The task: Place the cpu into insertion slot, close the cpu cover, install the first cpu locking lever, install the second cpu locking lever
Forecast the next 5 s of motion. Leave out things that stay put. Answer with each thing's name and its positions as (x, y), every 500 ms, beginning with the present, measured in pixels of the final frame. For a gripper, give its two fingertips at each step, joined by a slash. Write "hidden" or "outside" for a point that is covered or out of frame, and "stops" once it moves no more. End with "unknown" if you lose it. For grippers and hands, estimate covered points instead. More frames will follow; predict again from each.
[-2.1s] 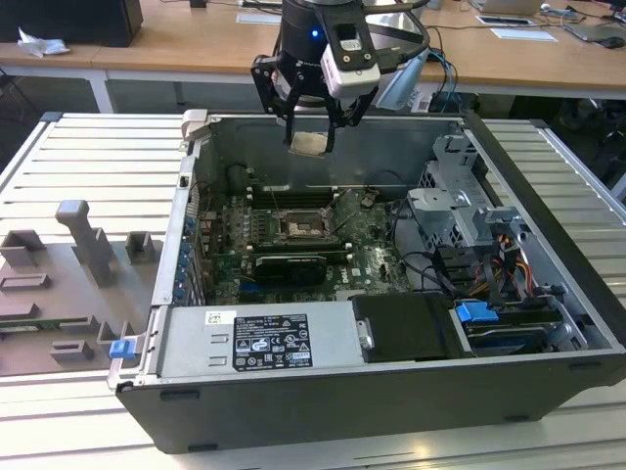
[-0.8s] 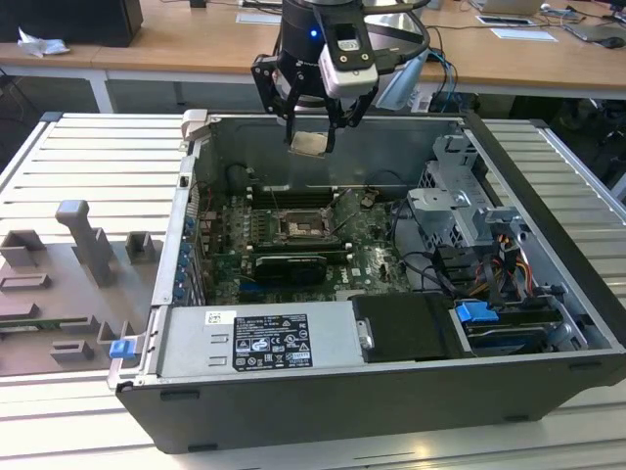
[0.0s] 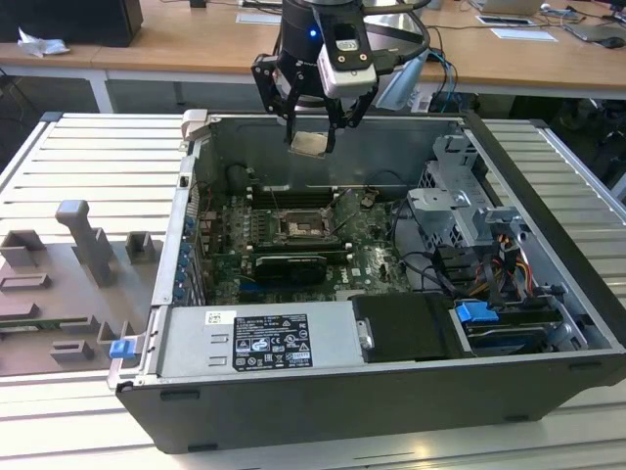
gripper: (327, 152)/(293, 146) (327, 153)/(294, 146) (327, 153)/(294, 146) (328, 154)/(295, 146) (328, 155)/(296, 146) (328, 156)/(297, 146) (329, 158)/(299, 145) (329, 160)/(300, 146) (328, 163)/(300, 150) (328, 167)/(300, 154) (328, 170)/(301, 155)

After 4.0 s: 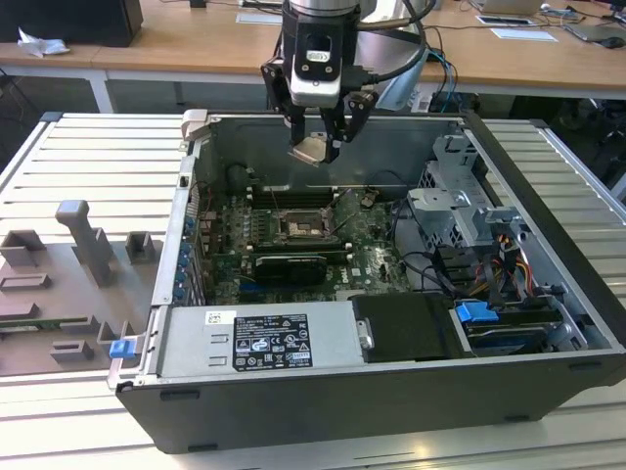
square silver CPU: (310, 151) (310, 153) (311, 155) (311, 158) (311, 159) (311, 161) (311, 164) (311, 167) (311, 170) (311, 173) (311, 177)
gripper: (328, 163)/(300, 150) (328, 167)/(300, 154) (328, 170)/(301, 155) (328, 171)/(303, 155) (328, 173)/(305, 156) (327, 175)/(306, 157) (327, 178)/(306, 160) (327, 179)/(307, 161) (326, 183)/(309, 163) (324, 188)/(312, 168) (324, 192)/(312, 171)

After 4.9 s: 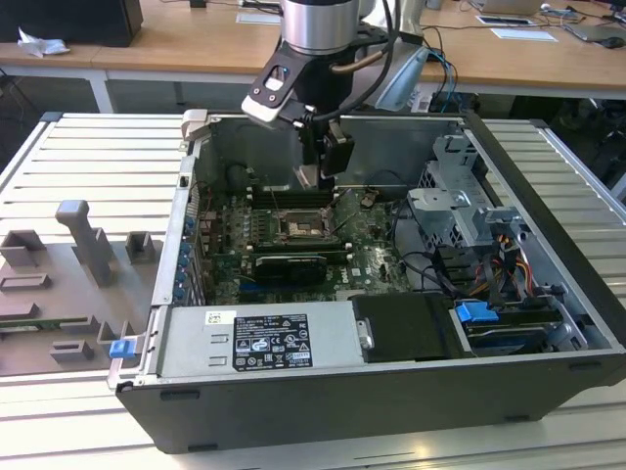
square silver CPU: (311, 176) (311, 179) (311, 181) (311, 183) (311, 185) (311, 186) (311, 189) (311, 193) (311, 196) (311, 198) (310, 202)
gripper: (324, 191)/(312, 170) (323, 194)/(311, 174) (322, 197)/(312, 176) (322, 199)/(313, 178) (322, 200)/(312, 178) (322, 201)/(312, 180) (321, 203)/(312, 182) (320, 208)/(313, 186) (318, 212)/(315, 191) stops

